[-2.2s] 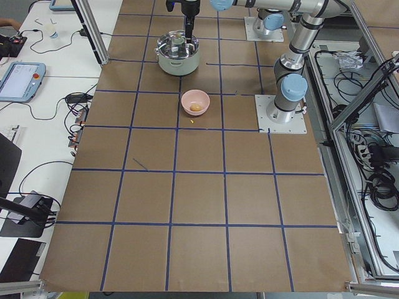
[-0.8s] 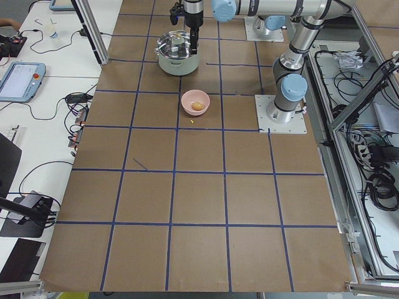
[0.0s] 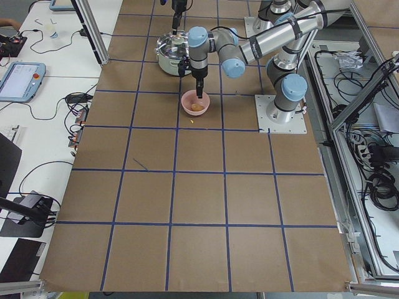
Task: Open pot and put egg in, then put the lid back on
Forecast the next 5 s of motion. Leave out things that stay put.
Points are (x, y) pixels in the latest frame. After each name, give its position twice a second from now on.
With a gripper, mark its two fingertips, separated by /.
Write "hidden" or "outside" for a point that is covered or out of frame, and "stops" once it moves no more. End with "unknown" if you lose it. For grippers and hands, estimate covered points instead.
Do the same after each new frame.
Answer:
brown egg: (197, 107) (197, 107) (198, 106) (198, 106) (197, 106) (197, 107) (196, 106) (196, 106) (195, 99) (192, 84) (185, 64)
glass pot lid: (178, 44) (177, 43) (177, 43) (177, 42) (174, 28) (176, 14) (178, 2) stops
robot's left gripper: (201, 97)/(201, 85) (196, 106)/(197, 94) (195, 109)/(197, 97) (196, 110)/(198, 98) (197, 111)/(198, 98) (197, 111)/(199, 100) (198, 110)/(199, 103) (198, 110)/(199, 104) (196, 107)/(196, 100) (194, 88)/(195, 81) (186, 66)/(187, 60)
robot's right gripper: (174, 34)/(177, 26) (175, 40)/(178, 32) (176, 42)/(179, 35) (176, 40)/(178, 35) (174, 27)/(175, 23) (175, 4)/outside outside stops

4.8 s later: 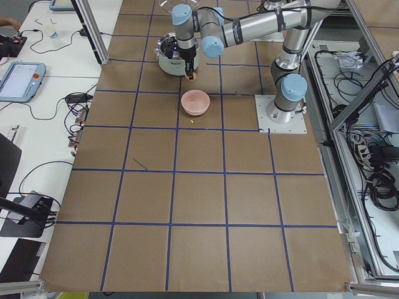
brown egg: (191, 76) (179, 51) (178, 47) (178, 50) (179, 55) stops
glass pot lid: (179, 1) (179, 1) (179, 1) (179, 1) (179, 1) (179, 1) (178, 11) (178, 25) (177, 41) stops
robot's left gripper: (191, 78)/(192, 72) (179, 52)/(180, 47) (176, 48)/(177, 42) (179, 53)/(180, 48) (179, 53)/(181, 45) (178, 46)/(180, 35) (188, 36)/(189, 24) (193, 40)/(194, 28) stops
robot's right gripper: outside outside outside outside outside outside (180, 2)/outside (177, 21)/(178, 17) (176, 38)/(177, 33) (175, 43)/(177, 38) (176, 41)/(177, 37)

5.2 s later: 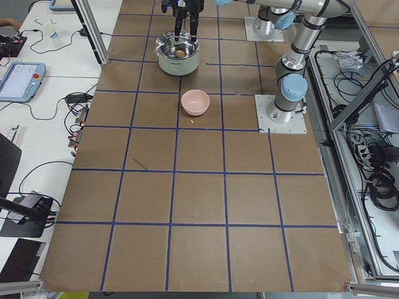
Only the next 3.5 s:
robot's right gripper: (176, 41)/(177, 37) (176, 41)/(177, 36) (176, 40)/(177, 36) (176, 40)/(177, 36) (176, 40)/(177, 36) (177, 41)/(178, 36) (176, 40)/(177, 34) (171, 14)/(174, 7)

